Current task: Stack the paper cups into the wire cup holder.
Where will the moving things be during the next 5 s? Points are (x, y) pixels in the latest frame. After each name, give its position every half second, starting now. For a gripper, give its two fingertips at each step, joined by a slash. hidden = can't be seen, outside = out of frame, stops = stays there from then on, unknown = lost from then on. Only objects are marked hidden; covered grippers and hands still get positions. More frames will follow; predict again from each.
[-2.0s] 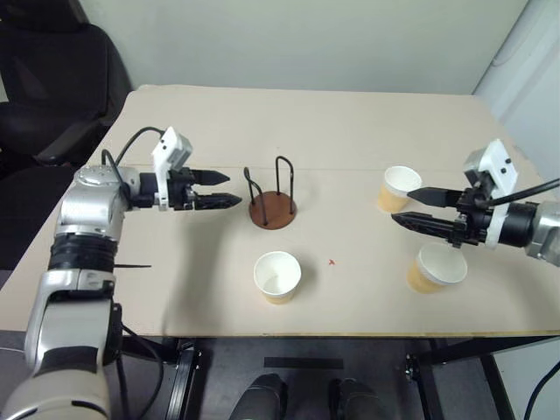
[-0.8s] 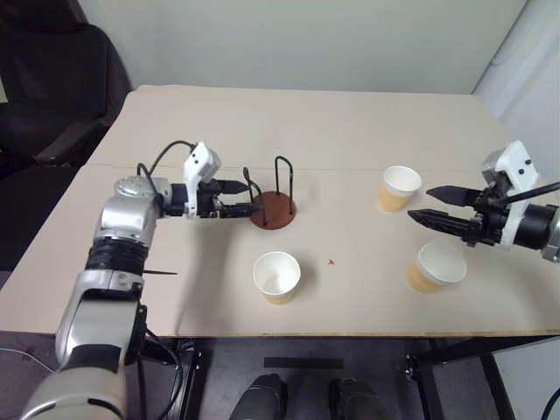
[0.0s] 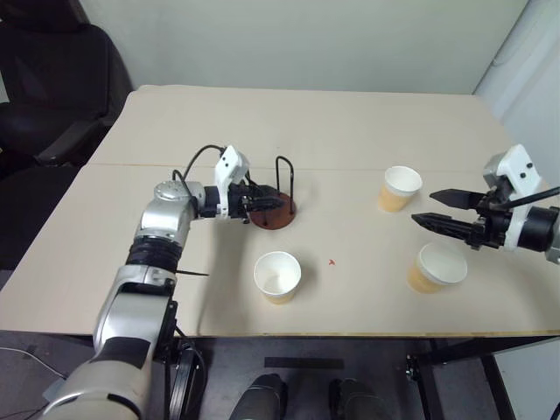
wire cup holder with wooden base: (271, 198) (278, 206) (313, 196) (339, 216) (347, 229) (344, 241) (345, 237) stops
tan and white paper cup: (277, 277) (278, 277) (280, 277) (280, 277) (280, 277) (280, 277) (279, 276) (268, 276) stops
left gripper: (280, 192)/(285, 203) (287, 200)/(290, 204) (323, 193)/(326, 198) (347, 214)/(349, 219) (357, 228)/(358, 233) (356, 238)/(353, 247) (361, 230)/(358, 264) (347, 238)/(340, 273) (346, 237)/(338, 272) (342, 229)/(334, 264) (333, 220)/(326, 255)
right gripper: (429, 195)/(411, 215) (430, 195)/(414, 220) (428, 202)/(414, 228) (430, 212)/(416, 240) (430, 220)/(417, 249) (431, 218)/(417, 247) (429, 219)/(416, 248) (430, 216)/(416, 244) stops

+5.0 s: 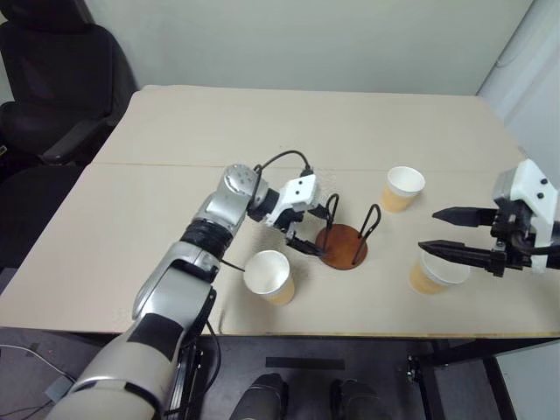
tan and white paper cup: (402, 189) (401, 189) (401, 188) (401, 188) (401, 188) (401, 188) (404, 187) (408, 163) (361, 182) (356, 199) (351, 217)
left gripper: (333, 220)/(326, 255) (321, 207)/(318, 240) (295, 187)/(298, 220) (280, 170)/(286, 203) (279, 161)/(283, 195) (277, 161)/(282, 195) (276, 163)/(281, 198) (278, 167)/(282, 202) (284, 173)/(287, 207) (283, 174)/(284, 209) (282, 174)/(280, 210)
right gripper: (431, 215)/(417, 243) (431, 209)/(417, 237) (433, 192)/(418, 220) (426, 176)/(411, 206) (412, 171)/(400, 208) (408, 178)/(398, 211) (408, 191)/(405, 204) (417, 169)/(405, 182) (376, 190)/(365, 207) (369, 176)/(357, 203) (362, 162)/(350, 199)

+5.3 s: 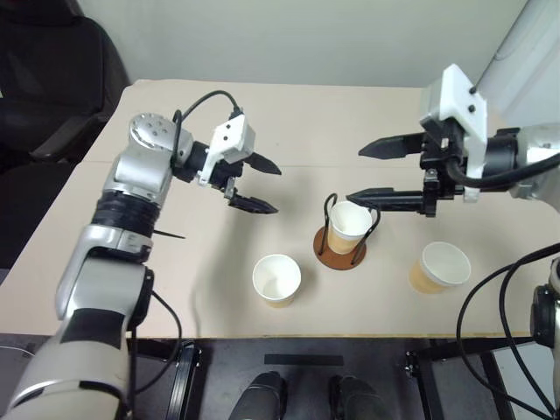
tan and white paper cup: (277, 280) (277, 280) (277, 280) (277, 280) (272, 274) (275, 249) (302, 192) (328, 162) (346, 180) (354, 197) (351, 211)
left gripper: (282, 174)/(278, 211) (289, 207)/(275, 246) (294, 224)/(278, 262) (299, 235)/(283, 270) (288, 245)/(284, 262) (287, 226)/(289, 236) (309, 163)/(313, 174) (332, 131)/(337, 143) (354, 151)/(357, 162) (365, 170)/(367, 181) (365, 183)/(363, 195)
right gripper: (358, 153)/(346, 197) (371, 167)/(357, 209) (388, 179)/(373, 221) (406, 190)/(391, 232) (410, 190)/(395, 232) (413, 190)/(397, 232) (414, 192)/(398, 232) (419, 193)/(403, 233) (431, 194)/(413, 234) (440, 195)/(419, 236) (441, 196)/(420, 236)

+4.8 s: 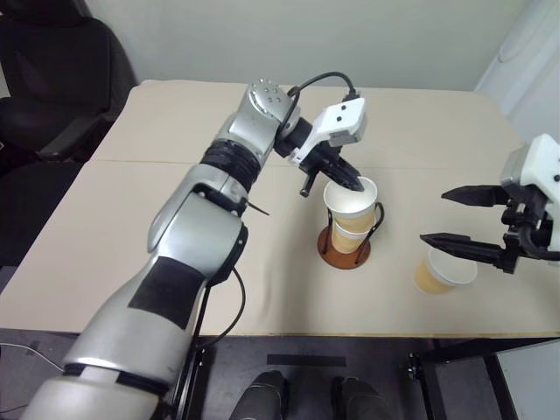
wire cup holder with wooden base: (347, 236) (343, 236) (342, 238) (339, 241) stops
tan and white paper cup: (352, 228) (346, 228) (344, 230) (341, 234) (339, 237) (337, 239) (335, 239) (335, 239) (337, 239) stops
tan and white paper cup: (352, 206) (350, 220) (347, 223) (343, 227) (340, 231) (338, 233) (336, 233) (336, 233) (338, 233) (341, 230) (342, 229)
tan and white paper cup: (445, 269) (445, 269) (443, 268) (437, 268) (432, 270) (430, 270) (427, 270) (428, 270) (431, 270) (434, 259) (431, 211)
left gripper: (363, 179)/(364, 190) (368, 187)/(362, 204) (352, 149)/(349, 173) (309, 134)/(310, 157) (286, 163)/(284, 186) (273, 178)/(270, 203) (277, 193)/(271, 218) (275, 197)/(270, 223) stops
right gripper: (441, 196)/(420, 236) (441, 196)/(420, 236) (434, 195)/(413, 235) (422, 202)/(402, 241) (422, 216)/(405, 255) (434, 237)/(419, 275) (423, 244)/(414, 280) (422, 255)/(415, 290) (419, 259)/(413, 290) (428, 261)/(418, 277) (434, 217)/(414, 234)

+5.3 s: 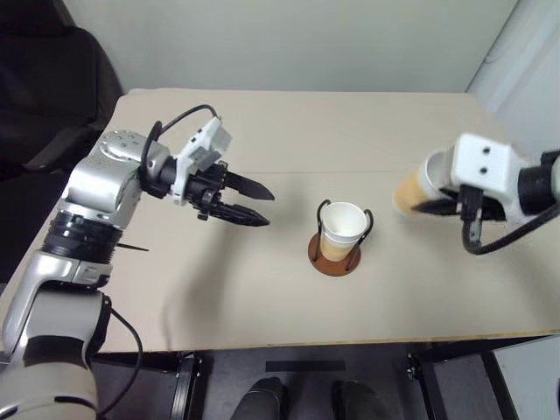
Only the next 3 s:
tan and white paper cup: (429, 182) (376, 172) (362, 189) (353, 206) (346, 221) stops
left gripper: (275, 199)/(270, 223) (279, 198)/(273, 223) (276, 191)/(270, 217) (273, 188)/(268, 214) (270, 190)/(267, 215) (237, 159)/(243, 178) (216, 142)/(227, 159)
right gripper: (437, 190)/(411, 208) (386, 178)/(362, 201) (372, 194)/(353, 216) (363, 208)/(347, 228) (328, 184)/(327, 219) (404, 180)/(388, 203) (431, 177)/(409, 194)

